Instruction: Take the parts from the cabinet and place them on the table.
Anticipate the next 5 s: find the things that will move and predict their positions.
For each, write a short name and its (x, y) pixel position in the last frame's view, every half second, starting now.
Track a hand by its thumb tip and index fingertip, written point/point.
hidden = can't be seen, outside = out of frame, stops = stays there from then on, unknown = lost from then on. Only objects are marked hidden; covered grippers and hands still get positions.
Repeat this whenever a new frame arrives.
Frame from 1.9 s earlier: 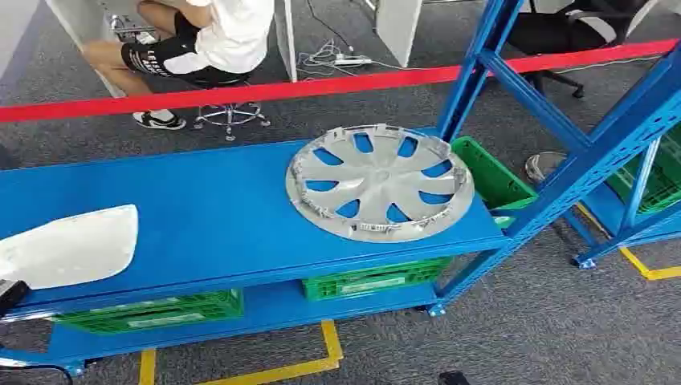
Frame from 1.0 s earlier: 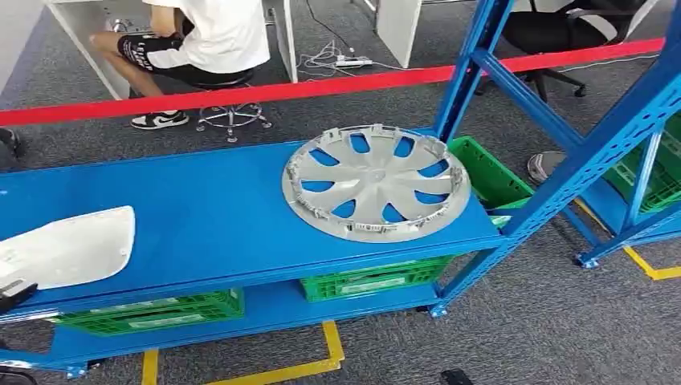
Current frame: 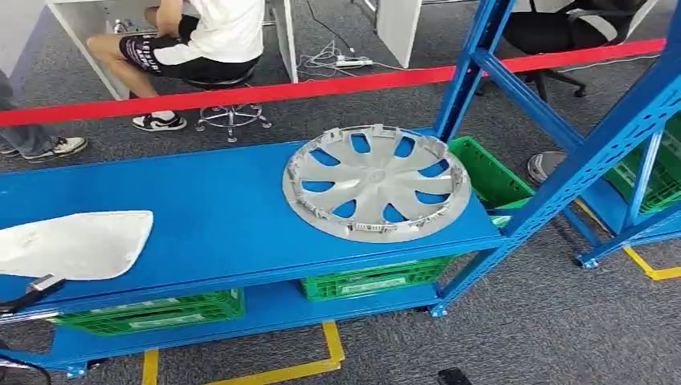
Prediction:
white curved plastic panel: (73, 246) (80, 238) (86, 231) (78, 218) (109, 215) (110, 206) (96, 195) (103, 191) (110, 191) (115, 186) (133, 181)
left robot hand: outside outside (19, 253)/(28, 244) (25, 250)/(33, 246) (64, 257)/(68, 250) (74, 261)/(72, 255) (66, 267)/(58, 261) (73, 268)/(64, 264) (80, 267)/(67, 264) (85, 264)/(72, 259) (102, 256)/(91, 250)

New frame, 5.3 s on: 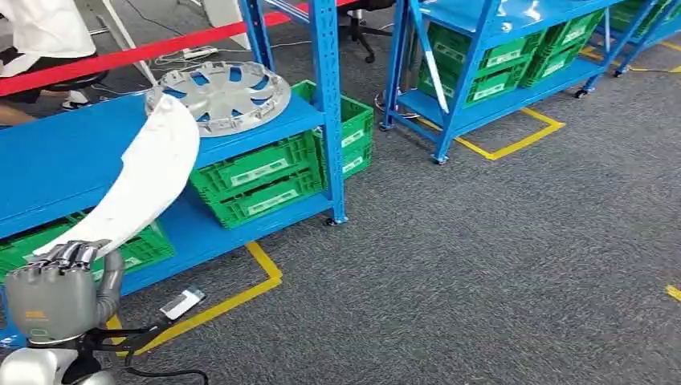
white curved plastic panel: (144, 178) (151, 166) (161, 167) (171, 167) (181, 168) (189, 176) (199, 177) (202, 180) (217, 182) (240, 187) (245, 186)
left robot hand: (113, 251)/(102, 244) (118, 238)/(105, 231) (129, 236)/(115, 228) (139, 234)/(125, 226) (150, 232)/(134, 223) (157, 230)/(142, 220) (166, 227)/(153, 217) (168, 228)/(156, 217) (182, 231)/(172, 219) (196, 234)/(188, 222) (198, 235)/(190, 223)

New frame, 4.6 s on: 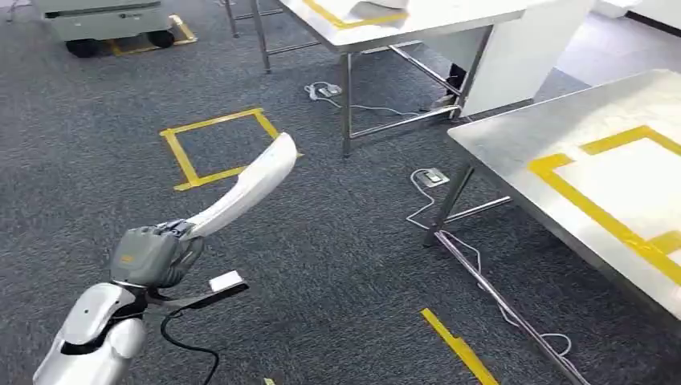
white curved plastic panel: (245, 188) (245, 186) (261, 178) (274, 172) (288, 168) (299, 163) (298, 161) (293, 161) (297, 175) (303, 194) (312, 201)
left robot hand: (199, 235)/(191, 223) (198, 235)/(189, 223) (209, 230)/(201, 218) (219, 227)/(210, 214) (234, 221)/(226, 209) (243, 214)/(240, 201) (245, 211)/(242, 198) (247, 210)/(242, 197) (251, 218)/(248, 196) (256, 228)/(257, 194) (272, 242)/(259, 191)

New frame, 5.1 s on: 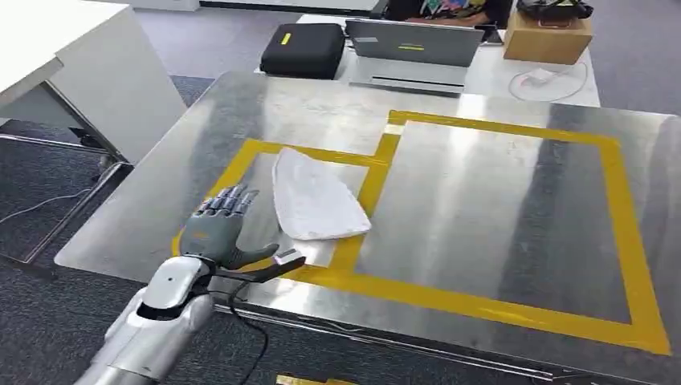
white curved plastic panel: (315, 199) (316, 199) (307, 189) (311, 166) (311, 143) (331, 124) (385, 108) (478, 98) (547, 99) (619, 111) (672, 126)
left robot hand: (278, 246)/(257, 190) (161, 269)/(126, 215) (54, 297)/(29, 261) outside outside outside outside outside outside outside outside

